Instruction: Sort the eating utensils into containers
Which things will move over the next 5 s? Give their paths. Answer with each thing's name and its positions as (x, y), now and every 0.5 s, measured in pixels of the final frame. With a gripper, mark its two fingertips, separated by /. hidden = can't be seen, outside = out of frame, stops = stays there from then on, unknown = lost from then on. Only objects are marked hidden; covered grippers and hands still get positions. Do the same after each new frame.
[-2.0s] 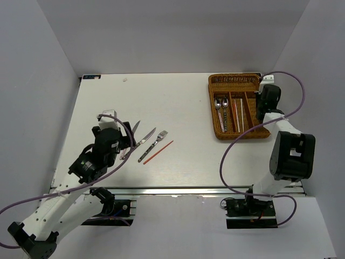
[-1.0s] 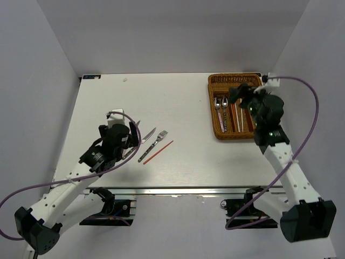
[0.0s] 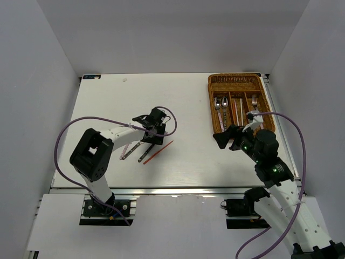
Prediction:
dark-handled fork: (153, 146) (152, 146) (150, 145) (162, 133) (181, 132) (189, 131) (217, 117) (237, 110) hidden hidden hidden
robot's left gripper: (148, 141)/(159, 143) (151, 144)/(155, 144) (148, 142)/(150, 143) (159, 130)/(161, 130) (185, 130)/(187, 129) (187, 129)/(192, 127) (156, 122)/(174, 119) (134, 145)/(152, 146) (135, 144)/(153, 145) (136, 145)/(154, 146) (147, 142)/(165, 145)
robot's right gripper: (214, 134)/(228, 133) (213, 136)/(226, 135) (212, 138)/(225, 137) (201, 145)/(209, 143) (180, 142)/(188, 140) (186, 139)/(186, 139) (228, 120)/(229, 120) (249, 111)/(250, 111) (260, 113)/(261, 113) (254, 105)/(271, 100) (213, 105)/(229, 105)

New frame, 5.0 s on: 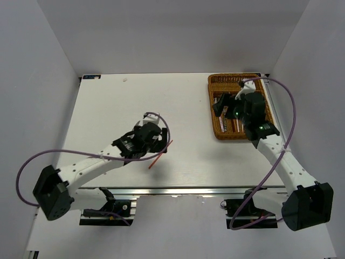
orange chopstick: (161, 154) (161, 154) (161, 154) (165, 157) (167, 158) (167, 158) (168, 158) (172, 156) (183, 146) (191, 137) (224, 119)
robot's left gripper: (147, 142)/(165, 145) (154, 152)/(164, 154) (162, 154)/(162, 154) (162, 151)/(162, 151) (165, 150)/(175, 150) (161, 162)/(171, 165) (166, 166)/(166, 166) (170, 161)/(170, 161) (181, 158)/(181, 158) (168, 149)/(185, 151) (129, 139)/(149, 140)
robot's right gripper: (213, 105)/(229, 105) (214, 123)/(228, 122) (212, 128)/(224, 126) (205, 139)/(216, 142) (193, 135)/(203, 139) (200, 135)/(213, 139) (201, 137)/(214, 139) (195, 139)/(206, 144) (181, 141)/(192, 146) (183, 141)/(183, 141) (233, 110)/(233, 110)

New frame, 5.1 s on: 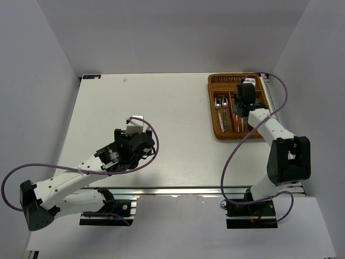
orange chopstick: (237, 112) (243, 113) (245, 115) stops
dark-handled knife: hidden (139, 144) (139, 144) (139, 144) (146, 144) (161, 145) (187, 144) (195, 138) (209, 112) (240, 77) (239, 82)
robot's left gripper: (125, 142)/(145, 143) (127, 144)/(147, 146) (126, 142)/(144, 143) (133, 146)/(143, 147) (139, 149)/(142, 149) (160, 153)/(162, 153) (187, 152)/(189, 152) (193, 150)/(194, 151) (158, 130)/(176, 132) (137, 137)/(156, 140) (141, 138)/(159, 141)
robot's right gripper: (239, 110)/(239, 110) (242, 113)/(248, 113) (227, 100)/(244, 102) (214, 118)/(228, 118) (213, 117)/(226, 116) (204, 132)/(213, 133) (190, 136)/(197, 139) (191, 134)/(192, 135) (212, 100)/(212, 100) (249, 72)/(249, 72) (240, 74)/(242, 84)

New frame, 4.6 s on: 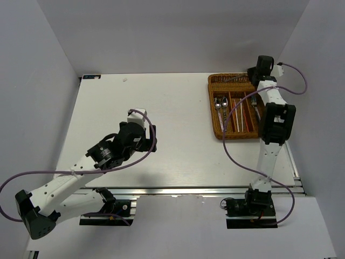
dark-handled knife: (242, 76) (238, 84) (236, 88) stops
pink-handled knife: hidden hidden hidden (130, 140) (139, 140) (157, 140) (172, 140) (182, 133) (192, 126) (221, 93) (236, 78)
robot's left gripper: (137, 137)/(156, 140) (140, 138)/(159, 141) (122, 123)/(141, 120) (118, 141)/(133, 138) (130, 147)/(134, 147) (151, 145)/(152, 145) (177, 154)/(178, 154) (185, 149)/(186, 150) (173, 141)/(188, 143) (121, 134)/(141, 133) (122, 141)/(141, 142)
robot's right gripper: (249, 72)/(249, 72) (240, 69)/(243, 83) (245, 61)/(252, 75) (217, 110)/(228, 116) (218, 114)/(229, 118) (211, 122)/(218, 128) (186, 134)/(194, 138) (183, 135)/(191, 139) (187, 128)/(187, 128) (230, 78)/(230, 78) (241, 75)/(242, 78)

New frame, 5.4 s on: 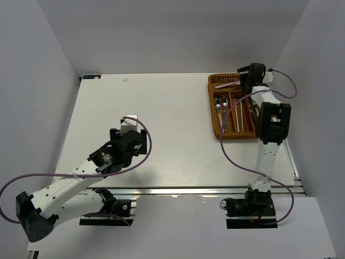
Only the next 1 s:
robot's left gripper: (122, 141)/(142, 142) (115, 139)/(135, 137) (95, 120)/(113, 111)
robot's right gripper: (240, 71)/(243, 84) (247, 58)/(254, 72) (230, 95)/(249, 97)

